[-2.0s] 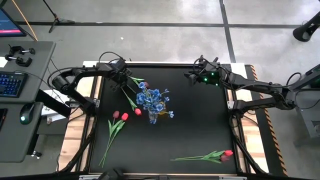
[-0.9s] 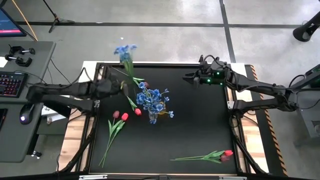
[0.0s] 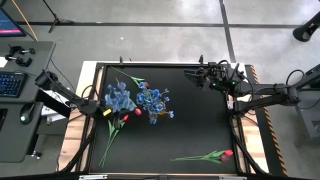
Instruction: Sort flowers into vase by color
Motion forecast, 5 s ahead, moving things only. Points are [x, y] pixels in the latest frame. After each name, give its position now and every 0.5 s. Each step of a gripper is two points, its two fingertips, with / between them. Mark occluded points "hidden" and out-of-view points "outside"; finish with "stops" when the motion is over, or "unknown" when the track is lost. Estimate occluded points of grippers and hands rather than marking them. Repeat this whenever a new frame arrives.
blue flower bunch: [122, 100] [129, 98] [133, 98] [136, 97] [138, 97] [135, 106] [137, 105] stops
left gripper: [133, 107]/[133, 109] [139, 106]/[139, 108] [143, 105]/[143, 107] [145, 105]/[145, 107] [147, 105]/[147, 107] [143, 108]/[143, 110] [138, 102]/[136, 114] [127, 101]/[125, 112] [119, 108]/[113, 118] [120, 120]/[110, 125] [119, 124]/[109, 127]
right gripper: [183, 70]/[185, 75] [183, 72]/[185, 76] [183, 72]/[184, 76] [183, 72]/[184, 76] [183, 72]/[184, 76] [183, 72]/[184, 76] [183, 72]/[184, 76] [189, 65]/[191, 70] [187, 68]/[188, 74] [183, 75]/[182, 80] [183, 76]/[182, 81]

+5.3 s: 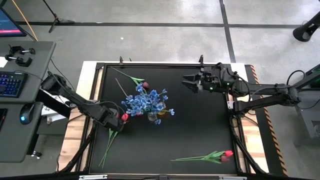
dark red tulip: [110, 135] [111, 134] [119, 114] [134, 89] [146, 74] [152, 79] [154, 81] [150, 78] stops
bright red tulip: [115, 136] [114, 136] [121, 138] [122, 139] stops
left gripper: [119, 127]/[109, 127] [116, 125]/[114, 126] [121, 108]/[120, 109] [136, 84]/[135, 86] [147, 70]/[147, 72] [153, 75]/[153, 77] [156, 77]/[156, 78] [151, 74]/[151, 75] stops

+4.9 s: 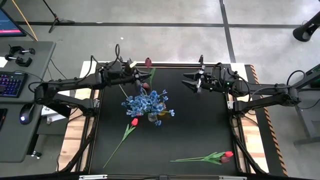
dark red tulip: [133, 79] [133, 79] [133, 79] [133, 79] [133, 79] [133, 79] [133, 79] [132, 79] [130, 78] [139, 55] [128, 65]
left gripper: [151, 74]/[151, 75] [153, 77]/[153, 79] [151, 79]/[151, 83] [139, 77]/[137, 89] [128, 90]/[123, 101] [130, 88]/[124, 96] [131, 81]/[127, 90] [131, 77]/[129, 85] [130, 78]/[130, 80] [134, 62]/[133, 64] [129, 71]/[129, 73]
right gripper: [183, 75]/[182, 81] [183, 75]/[181, 81] [183, 74]/[181, 81] [183, 72]/[182, 78] [183, 72]/[182, 77] [184, 70]/[183, 74] [182, 71]/[181, 75] [181, 72]/[179, 75] stops

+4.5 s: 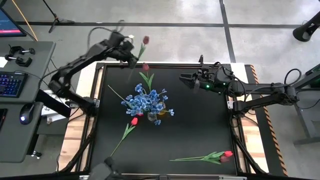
dark red tulip: [139, 55] [128, 65] [128, 71] [135, 75] [139, 78] [140, 80] [141, 84] [141, 93] stops
left gripper: [134, 62]/[133, 64] [129, 71]/[129, 73] [132, 76]/[132, 78] [139, 80]/[139, 82] [142, 82]/[142, 84] [142, 83]/[142, 85] [142, 86]/[142, 88] [141, 89]/[140, 95] [138, 89]/[135, 100] [134, 90]/[130, 100] [132, 99]/[127, 109]
right gripper: [181, 74]/[179, 78] [181, 73]/[179, 77] [181, 72]/[180, 75] [182, 72]/[180, 74] [182, 72]/[180, 74] [182, 73]/[179, 75] [182, 73]/[179, 76] [182, 73]/[179, 76] [183, 71]/[182, 75] [188, 69]/[186, 73] [187, 76]/[186, 80]

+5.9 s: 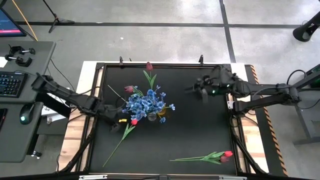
left gripper: [128, 114]/[121, 125] [128, 116]/[121, 126] [129, 117]/[121, 127] [129, 118]/[122, 127] [129, 117]/[122, 127] [131, 117]/[124, 126] [134, 116]/[128, 126] [137, 116]/[132, 126] [139, 116]/[134, 125] [139, 116]/[134, 125] [139, 113]/[134, 122]
right gripper: [186, 89]/[186, 92] [189, 111]/[191, 115] [193, 133]/[196, 139] [194, 144]/[197, 151] [193, 150]/[195, 160] [193, 153]/[194, 163] [193, 152]/[194, 163] [193, 152]/[194, 162] [194, 153]/[195, 162] [195, 154]/[193, 163] [195, 155]/[190, 165]

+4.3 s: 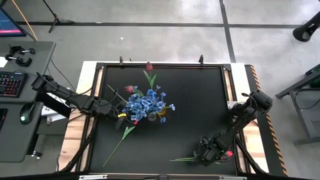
bright red tulip: [207, 156] [207, 156] [208, 154] [209, 141] [209, 136] stops
dark red tulip: [203, 160] [203, 160] [203, 157] [203, 142] [202, 136] stops
left gripper: [139, 116]/[134, 125] [139, 115]/[134, 124] [139, 111]/[135, 121] [139, 112]/[135, 123] [139, 113]/[134, 124] [132, 118]/[124, 127] [129, 124]/[120, 130] [131, 127]/[121, 130] [133, 130]/[122, 129] [131, 132]/[123, 130] [129, 132]/[126, 130]
right gripper: [195, 154]/[195, 163] [195, 155]/[191, 164] [194, 155]/[187, 165] [189, 148]/[181, 158] [182, 141]/[176, 147] [180, 134]/[180, 141] [184, 131]/[186, 140] stops

